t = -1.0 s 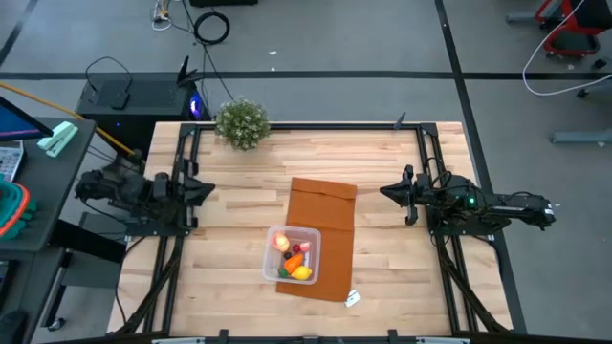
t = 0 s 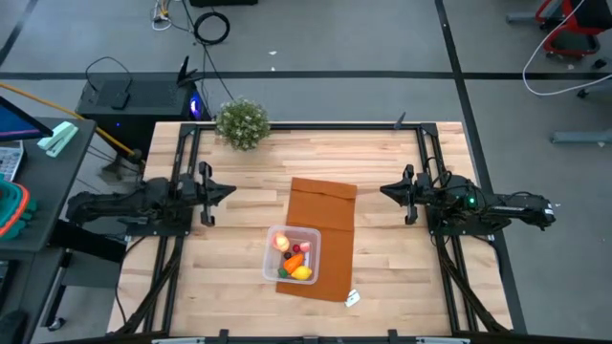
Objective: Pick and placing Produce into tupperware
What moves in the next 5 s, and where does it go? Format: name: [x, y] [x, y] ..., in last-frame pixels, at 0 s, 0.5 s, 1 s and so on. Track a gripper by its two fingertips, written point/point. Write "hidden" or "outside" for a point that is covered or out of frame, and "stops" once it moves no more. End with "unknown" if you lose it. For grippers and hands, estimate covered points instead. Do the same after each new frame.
robot's right gripper: [380, 189]/[380, 189] [380, 189]/[380, 189] [380, 191]/[380, 191] [379, 195]/[379, 195] [376, 197]/[376, 197] [380, 202]/[380, 202] stops

